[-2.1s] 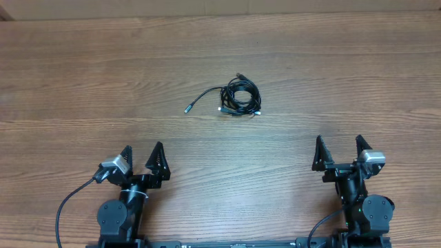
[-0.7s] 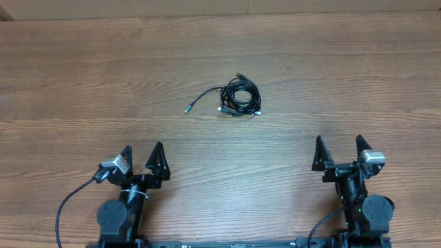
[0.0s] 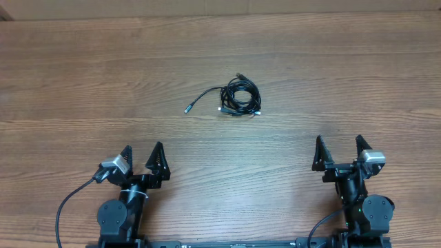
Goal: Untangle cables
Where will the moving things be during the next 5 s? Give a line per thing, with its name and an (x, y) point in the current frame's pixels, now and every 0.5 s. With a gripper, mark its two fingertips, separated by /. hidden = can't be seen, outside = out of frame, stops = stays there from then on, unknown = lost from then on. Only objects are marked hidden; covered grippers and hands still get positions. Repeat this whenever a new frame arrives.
long coiled black cable: (238, 96) (238, 96) (238, 96) (238, 96) (238, 96) (238, 96) (238, 96) (238, 96) (238, 107) (225, 108) (223, 108)
short black USB cable: (241, 99) (241, 99) (241, 99) (241, 99) (241, 99) (241, 99) (241, 99) (241, 99) (238, 112) (223, 113) (220, 114)
robot's left gripper: (130, 147)/(159, 143) (130, 147)/(159, 143) (126, 142)/(155, 139) (115, 137)/(152, 141) (106, 85)/(150, 82) (151, 67)/(178, 56) (210, 85)/(211, 84) (229, 97)/(240, 95) (222, 105)/(222, 105) (207, 107)/(208, 107) (201, 111)/(212, 111)
robot's right gripper: (320, 138)/(355, 136) (320, 138)/(355, 136) (320, 138)/(356, 136) (320, 137)/(358, 128) (341, 97)/(385, 95) (326, 72)/(364, 78) (305, 83)/(324, 89) (275, 95)/(291, 99) (272, 90)/(287, 94) (262, 111)/(272, 115) (243, 122)/(249, 124)

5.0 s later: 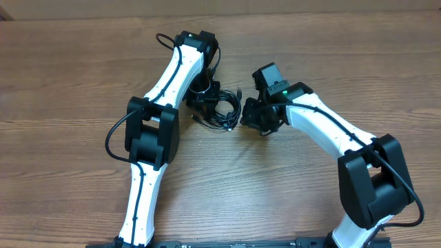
long coiled black cable: (223, 108) (223, 109) (224, 113) (215, 107) (212, 105) (215, 106) (222, 104) (222, 102) (220, 101) (217, 99) (212, 99)
short black USB cable: (220, 114) (221, 115) (221, 118) (216, 111) (214, 108) (218, 110) (226, 107) (226, 105) (224, 103) (221, 102) (217, 101)
robot's left gripper: (201, 111)/(212, 111) (205, 107)/(219, 106) (212, 115)/(213, 115) (215, 92)/(215, 92) (229, 94)/(229, 94) (237, 88)/(237, 88) (241, 79)/(241, 79) stops
robot's right gripper: (243, 122)/(249, 124) (246, 110)/(250, 111) (246, 110)/(251, 111) (240, 111)/(253, 114) (242, 108)/(255, 113) (240, 113)/(250, 116) (245, 109)/(253, 110) (247, 100)/(253, 101) (246, 99)/(252, 100) (244, 93)/(247, 93) (237, 90)/(249, 89)

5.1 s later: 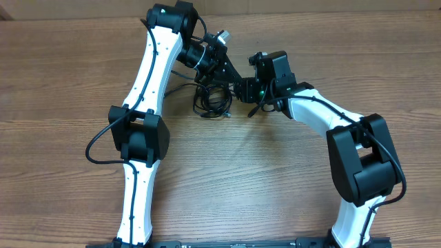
long coiled black cable: (212, 99) (205, 98) (198, 98) (201, 96) (214, 93) (214, 94) (214, 94) (211, 91) (205, 87) (199, 82) (200, 82)
short black USB cable: (216, 101) (209, 100) (203, 99) (206, 97) (223, 96) (226, 102) (220, 111) (215, 106) (206, 101) (199, 98) (200, 99)
robot's left gripper: (241, 79)/(241, 79) (241, 79)/(241, 79) (241, 79)/(241, 79) (241, 79)/(241, 79) (238, 81)/(238, 81) (214, 105)/(215, 105) (192, 120)/(192, 120) (194, 109)/(194, 109) (177, 90)/(179, 90) stops
robot's right gripper: (236, 89)/(249, 87) (230, 86)/(242, 83) (215, 88)/(233, 80) (221, 80)/(221, 80) (263, 71)/(263, 71) (243, 97)/(255, 103) (240, 95)/(250, 93) (221, 114)/(228, 108) (212, 128)/(221, 122) (212, 111)/(223, 98) (208, 103)/(216, 92)

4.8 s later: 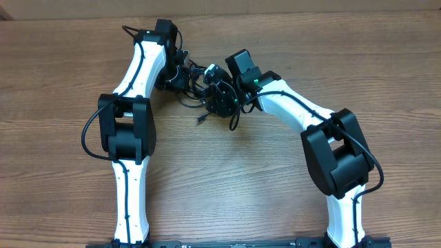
robot's right gripper: (209, 107)/(219, 95) (211, 105)/(216, 97) (208, 104)/(213, 97) (220, 108)/(220, 108) (226, 93)/(231, 89) (218, 99)/(226, 87) (215, 106)/(220, 98) (208, 108)/(212, 99) (206, 105)/(210, 98) (201, 106)/(202, 105) (207, 102)/(207, 102)

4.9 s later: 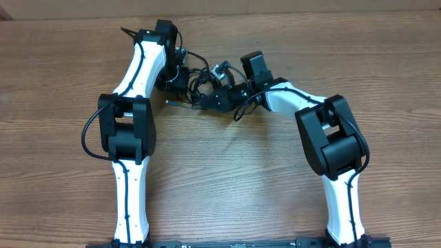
long coiled black cable: (201, 82) (205, 86) (208, 89) (210, 90) (211, 92) (212, 93) (213, 96) (216, 102) (215, 106) (215, 102) (216, 99)
short black USB cable: (195, 94) (200, 99) (204, 102) (205, 102) (206, 104) (208, 105) (210, 107) (216, 108) (217, 107) (217, 102) (223, 92)
robot's left gripper: (177, 91)/(183, 92) (180, 93)/(189, 93) (175, 80)/(196, 79) (196, 90)/(212, 88) (207, 97)/(212, 95) (209, 98)/(213, 97) (212, 101)/(215, 100) (211, 104)/(213, 104) (207, 108)/(208, 108) (191, 80)/(206, 77) (171, 84)/(196, 78)
robot's right gripper: (204, 104)/(204, 104) (216, 98)/(216, 98) (215, 100)/(219, 103) (213, 105)/(218, 108) (212, 107)/(217, 110) (209, 109)/(214, 110) (208, 114)/(208, 114) (211, 99)/(211, 99) (215, 88)/(215, 88) (222, 85)/(222, 85) (231, 67)/(231, 67)

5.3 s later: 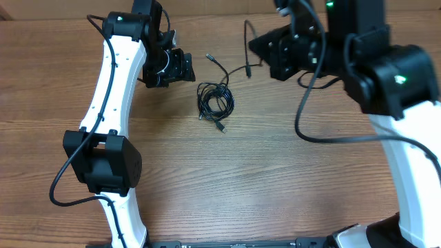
short black USB cable: (231, 84) (271, 105) (265, 123) (263, 128) (262, 130) (262, 131) (265, 131) (292, 126) (332, 119) (362, 114) (350, 116)
robot's left gripper: (170, 84)/(194, 78) (175, 85)/(198, 79) (176, 90)/(199, 85) (175, 89)/(199, 84) (175, 88)/(200, 83) (175, 86)/(201, 81) (175, 86)/(201, 81) (173, 92)/(201, 87) stops
robot's right gripper: (256, 44)/(256, 44) (303, 52)/(303, 52) (287, 95)/(287, 95) (275, 120)/(279, 119) (261, 137)/(269, 134) (252, 143)/(262, 138) (262, 142)/(262, 142) (283, 87)/(283, 87) (360, 90)/(360, 90) (372, 92)/(381, 95) (351, 82)/(373, 90)

